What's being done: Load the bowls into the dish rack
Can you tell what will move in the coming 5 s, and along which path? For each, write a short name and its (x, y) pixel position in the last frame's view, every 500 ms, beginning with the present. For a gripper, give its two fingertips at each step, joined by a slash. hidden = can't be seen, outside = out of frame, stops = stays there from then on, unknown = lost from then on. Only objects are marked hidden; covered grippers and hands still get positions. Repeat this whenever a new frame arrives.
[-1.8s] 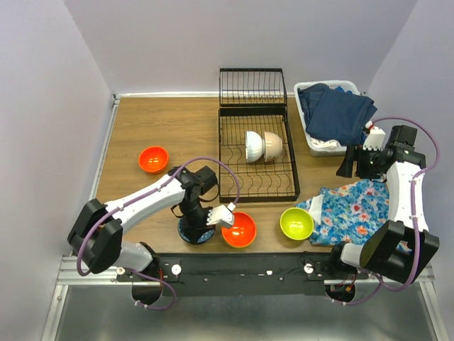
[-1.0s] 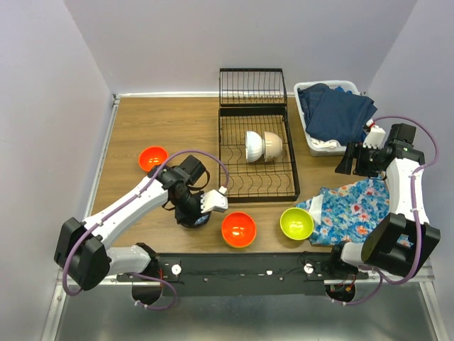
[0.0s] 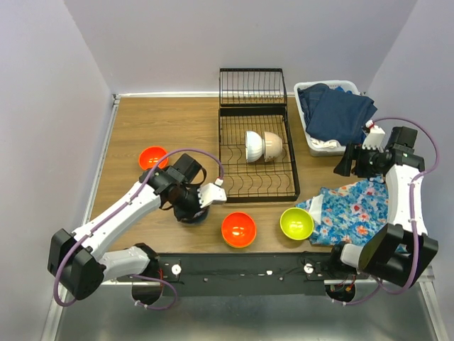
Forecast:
red and blue patterned bowl: (193, 207) (196, 201) (194, 200) (192, 196) (189, 183) hidden hidden hidden hidden hidden hidden
robot's left gripper: (192, 218)/(192, 218) (198, 210)/(198, 210) (196, 209)/(196, 209) (193, 206)/(193, 206) (193, 191)/(193, 191) (190, 183)/(190, 183) (191, 186)/(191, 186) (191, 184)/(192, 189) (189, 187)/(191, 193) (192, 191)/(193, 195) (196, 179)/(196, 179)

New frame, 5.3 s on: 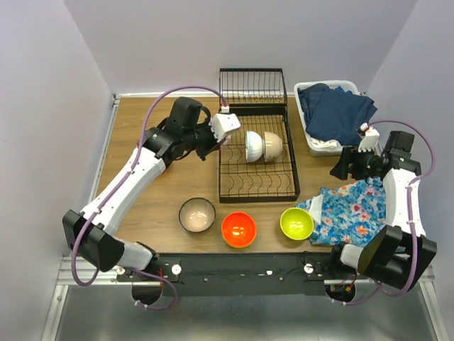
red and blue patterned bowl: (218, 135) (236, 143) (242, 135) (240, 135) (237, 138) (235, 142) (236, 143) (237, 145) stops
robot's left gripper: (221, 148)/(221, 148) (238, 150)/(238, 150) (240, 136)/(240, 136) (236, 135)/(236, 135) (233, 139)/(233, 139) (229, 141)/(229, 141) (233, 138)/(233, 138) (231, 146)/(231, 146) (228, 146)/(232, 146) (214, 153)/(220, 158) (192, 208)/(189, 222)
robot's right gripper: (331, 172)/(347, 170) (340, 165)/(357, 164) (343, 165)/(361, 165) (345, 165)/(362, 167) (344, 165)/(362, 167) (344, 165)/(362, 167) (345, 165)/(362, 167) (345, 166)/(363, 168) (344, 165)/(361, 168) (341, 165)/(358, 167) (336, 168)/(353, 169)

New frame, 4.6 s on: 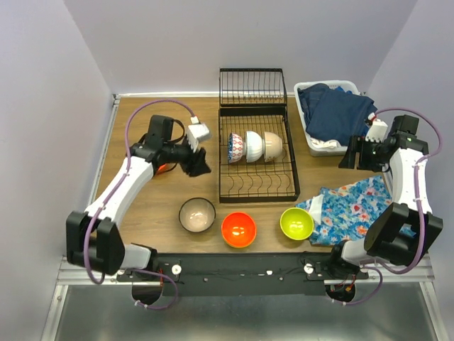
dark blue floral bowl: (197, 215) (197, 215) (197, 215) (194, 210) (205, 163) (241, 138) (278, 150) (290, 169) (290, 170) stops
robot's left gripper: (206, 162)/(211, 171) (189, 218)/(185, 232) (194, 222)/(192, 234) (189, 230)/(189, 230) (210, 173)/(210, 173) (238, 137)/(238, 137) (274, 157)/(274, 157) (289, 173)/(289, 173) (291, 168)/(291, 168) stops
robot's right gripper: (340, 165)/(357, 167) (336, 169)/(352, 169) (335, 170)/(351, 169) (333, 171)/(350, 170) (335, 163)/(350, 165) (340, 154)/(356, 156) (338, 163)/(354, 165) (339, 169)/(356, 170) (341, 171)/(358, 173) stops

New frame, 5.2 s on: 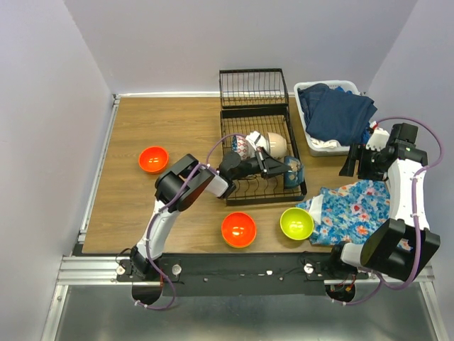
dark blue floral bowl: (294, 173) (289, 175) (285, 175) stops
lime green bowl: (297, 224) (297, 224) (297, 224) (297, 224) (297, 224) (297, 224) (295, 223) (293, 222) (282, 199) (270, 167) (265, 164)
robot's left gripper: (291, 167)/(291, 167) (283, 173)/(283, 172) (282, 173)/(284, 172) (269, 177)/(274, 179) (270, 187)/(270, 200) (288, 228)/(283, 239) (291, 231)/(287, 239) (287, 239)/(287, 239) (269, 189)/(269, 189) (265, 165)/(265, 165) (261, 161)/(261, 161)
robot's right gripper: (341, 173)/(358, 177) (340, 174)/(357, 177) (340, 174)/(357, 177) (340, 173)/(357, 176) (343, 165)/(360, 168) (356, 148)/(375, 154) (357, 145)/(378, 151) (358, 146)/(378, 152) (358, 145)/(378, 151) (358, 149)/(378, 154) (361, 155)/(382, 161)

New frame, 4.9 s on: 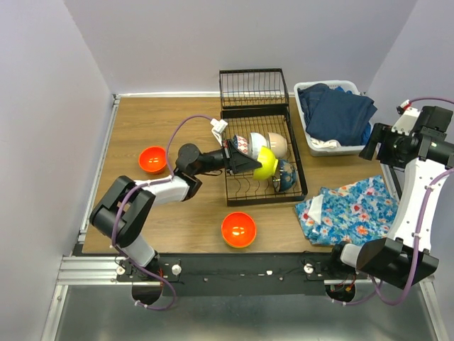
lime green bowl: (265, 163) (263, 167) (264, 174) (272, 177) (276, 177) (275, 177) stops
robot's left gripper: (261, 162)/(261, 162) (258, 161)/(258, 161) (262, 168)/(262, 168) (271, 171)/(271, 171) (278, 167)/(278, 167) (270, 170)/(270, 169) (264, 171)/(267, 168) (216, 150)/(223, 150) (170, 157)/(176, 162) (164, 161)/(169, 165) (166, 166)/(166, 166)
robot's right gripper: (361, 154)/(382, 160) (361, 163)/(382, 168) (361, 167)/(383, 172) (361, 171)/(383, 176) (360, 174)/(382, 179) (360, 173)/(382, 178) (358, 171)/(378, 176) (353, 165)/(373, 170) (354, 155)/(374, 158) stops

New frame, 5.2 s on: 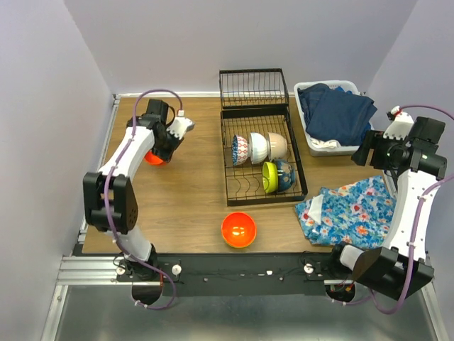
small orange bowl: (156, 151) (219, 165) (243, 170) (247, 173) (252, 177) (257, 177) (263, 177) (267, 177) (262, 178) stops
robot's left gripper: (170, 160)/(170, 160) (224, 169)/(224, 169) (244, 166)/(244, 166) (247, 168)/(247, 168) (248, 171)/(248, 171) (259, 170)/(259, 170) (266, 169)/(266, 169) (262, 173)/(262, 172) (258, 176)/(259, 174) (240, 174)/(244, 173) (233, 172)/(236, 177)
robot's right gripper: (353, 157)/(373, 159) (352, 161)/(372, 164) (355, 168)/(375, 172) (357, 173)/(379, 177) (358, 177)/(379, 181) (356, 180)/(378, 184) (356, 181)/(377, 186) (355, 182)/(376, 186) (354, 181)/(374, 185) (353, 176)/(373, 180) (350, 173)/(370, 176)

